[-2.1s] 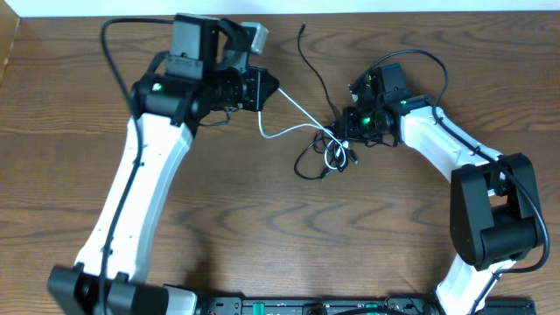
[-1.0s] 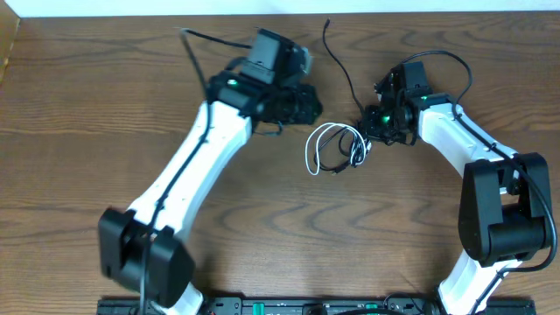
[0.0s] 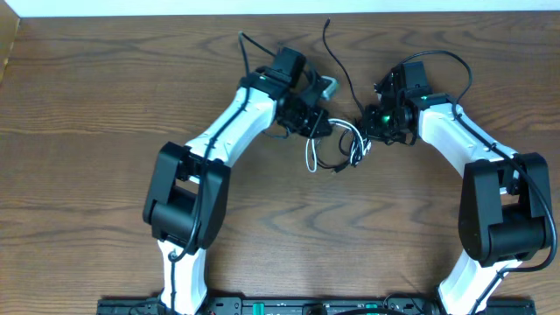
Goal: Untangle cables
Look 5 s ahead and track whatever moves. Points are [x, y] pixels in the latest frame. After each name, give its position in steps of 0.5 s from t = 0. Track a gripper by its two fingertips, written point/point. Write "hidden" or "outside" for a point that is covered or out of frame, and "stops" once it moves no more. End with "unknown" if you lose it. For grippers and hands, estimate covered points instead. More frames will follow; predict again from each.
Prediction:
white cable: [339, 141] [333, 121] [321, 110] [309, 99] [308, 110] [310, 126] [313, 142] [313, 145] [313, 145] [311, 125] [309, 101]
black cable: [346, 129] [339, 107] [334, 101] [329, 96] [329, 104] [329, 116] [330, 128] [330, 130] [330, 130] [326, 108] [321, 80]
robot's left gripper: [329, 130]/[330, 131] [309, 78]/[310, 78] [282, 59]/[283, 60] [248, 46]/[250, 46] [207, 38]/[209, 38] [215, 71]/[216, 70] [243, 89]/[270, 89] [286, 115]/[305, 117] [309, 126]/[324, 131] [314, 129]/[315, 130] [300, 78]/[302, 77]
robot's right gripper: [361, 130]/[361, 130] [366, 129]/[366, 129] [367, 131]/[367, 131] [375, 133]/[375, 133] [374, 136]/[375, 136] [358, 136]/[375, 138] [362, 119]/[382, 122] [371, 117]/[392, 121] [370, 117]/[392, 121] [367, 115]/[386, 118] [343, 97]/[359, 91]

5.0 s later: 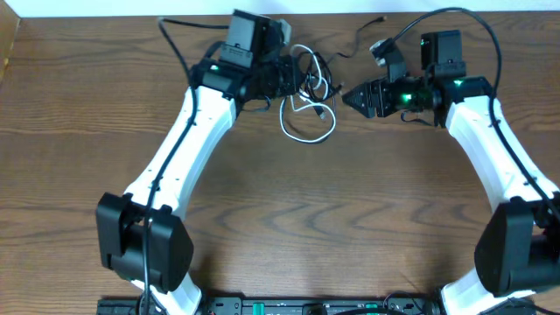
white cable: [309, 101] [309, 112] [312, 119] [313, 127] [313, 112] [328, 98] [332, 102] [335, 107] [325, 112] [308, 117] [297, 121]
black cable: [321, 80] [320, 92] [323, 101] [322, 106] [297, 105] [276, 103] [280, 104] [284, 104] [283, 109] [279, 115] [280, 117]
robot's left gripper: [300, 78]/[302, 77] [304, 88]/[305, 87] [313, 92]/[314, 92] [315, 95]/[316, 94] [295, 102]/[296, 102] [252, 90]/[254, 90] [246, 87]/[247, 87] [259, 87]/[261, 87] [269, 87]/[271, 87] [247, 102]/[248, 100] [250, 112]/[250, 110]
robot's right gripper: [343, 97]/[359, 91] [323, 91]/[338, 85] [326, 83]/[329, 82] [325, 83]/[331, 81] [355, 91]/[355, 91] [448, 102]/[448, 102] [527, 123]/[527, 123] [463, 92]/[472, 95] [382, 76]/[401, 72] [308, 103]/[322, 88] [276, 122]/[288, 104]

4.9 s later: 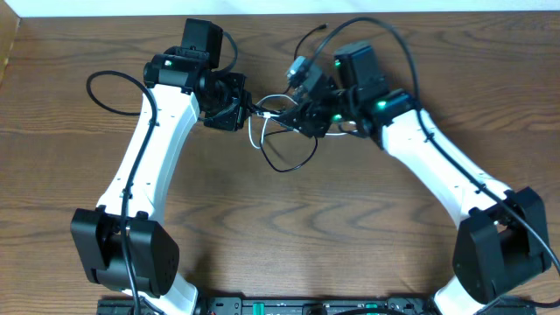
white cable: [302, 120] [292, 122] [289, 123] [290, 121] [292, 120] [300, 123] stops
black cable: [280, 117] [280, 117] [281, 117] [280, 114] [279, 112] [276, 119] [276, 116] [277, 113] [278, 112] [273, 108] [271, 104]
robot's left gripper: [250, 112]/[250, 110] [250, 114]/[251, 112] [255, 117]/[256, 115] [263, 119]/[263, 117] [262, 114]/[264, 112] [266, 116]/[268, 115] [272, 111]/[273, 111] [272, 106]/[274, 106] [274, 107]/[275, 106] [277, 93]/[278, 92] [280, 77]/[281, 76]
robot's right gripper: [280, 119]/[291, 102] [272, 125]/[282, 107] [275, 115]/[278, 109] [274, 119]/[280, 108] [273, 112]/[276, 107] [290, 100]/[290, 100] [296, 99]/[302, 93] [287, 95]/[288, 94] [276, 100]/[276, 100] [275, 108]/[275, 108] [279, 106]/[281, 105]

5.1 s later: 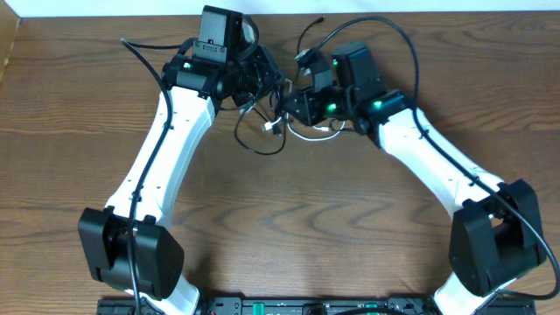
white cable: [300, 121] [303, 115] [304, 116] [304, 117] [298, 119] [299, 120] [299, 120] [295, 121] [296, 121] [309, 112] [306, 124]
black cable: [272, 103] [282, 99] [283, 101] [285, 101] [273, 112] [276, 112] [277, 112] [276, 113] [276, 112] [292, 108] [281, 125]
robot's left gripper: [281, 79]/[282, 78] [286, 81]/[287, 80] [292, 84]/[293, 83] [282, 88]/[284, 87] [270, 98]/[271, 98] [274, 97]/[275, 97] [275, 98]/[276, 97] [275, 98]/[276, 98] [272, 99]/[274, 99] [257, 120]/[259, 120] [254, 130]/[255, 130]
robot's right gripper: [282, 104]/[289, 101] [298, 98]/[305, 97] [289, 104]/[293, 103] [297, 98]/[297, 98] [358, 69]/[358, 69] [320, 91]/[330, 90] [287, 110]/[295, 109] [275, 114]/[282, 112] [281, 113]/[281, 113] [306, 99]/[306, 99] [339, 84]/[339, 84]

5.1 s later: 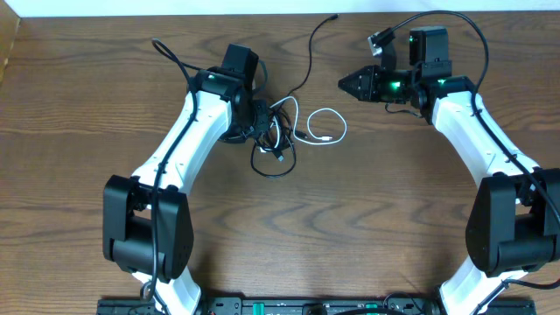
white cable: [305, 126] [305, 127] [305, 127] [304, 127] [303, 128] [307, 125] [310, 124] [318, 123] [324, 121] [317, 120] [315, 119]
black cable: [278, 129] [285, 130] [290, 131] [290, 131] [290, 130] [289, 129] [288, 129] [297, 125] [304, 123] [301, 122] [299, 122]
robot's left gripper: [256, 132]/[257, 131] [264, 135]/[266, 135] [265, 149]/[267, 148] [266, 146]/[268, 146] [266, 146]/[268, 146] [264, 146]/[266, 145] [261, 144]/[262, 144] [282, 138]/[283, 137] [289, 135]/[291, 134] [280, 134]/[281, 133] [279, 134]/[280, 133]
robot's right gripper: [339, 84]/[339, 84] [315, 102]/[322, 102] [297, 128]/[304, 127] [292, 118]/[300, 117] [288, 140]/[291, 140] [311, 127]/[311, 127] [321, 111]/[332, 106] [297, 125]/[307, 122] [300, 130]/[309, 128] [292, 127]/[302, 126] [288, 125]/[295, 125]

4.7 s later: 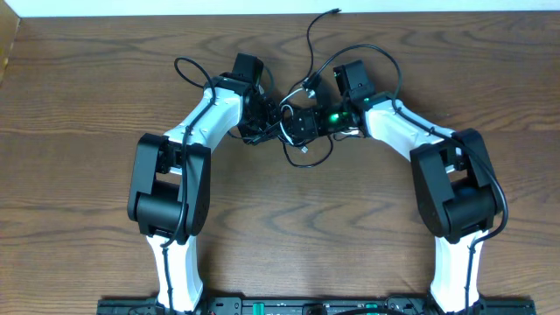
white cable: [313, 119] [317, 118] [313, 117] [314, 118] [319, 118] [326, 104] [325, 103] [315, 118] [282, 139] [277, 131] [280, 132]
black cable: [299, 122] [299, 122] [299, 121] [297, 121] [295, 123] [289, 121] [286, 122] [284, 123] [276, 113] [274, 103] [277, 104]
robot's left gripper: [279, 134]/[280, 133] [279, 134]/[280, 133] [281, 133]/[283, 133] [281, 132]/[283, 132] [274, 132]/[275, 131] [266, 135]/[267, 134] [263, 138]/[264, 137] [261, 139]/[263, 139] [257, 113]/[259, 112] [261, 97]/[262, 97] [268, 100]/[270, 100]
robot's right gripper: [286, 129]/[294, 128] [293, 123]/[299, 122] [284, 137]/[288, 134] [283, 135]/[283, 135] [297, 110]/[297, 110] [339, 76]/[339, 76] [405, 62]/[405, 62] [476, 96]/[476, 96] [418, 72]/[428, 72] [340, 75]/[346, 67] [287, 103]/[295, 86]

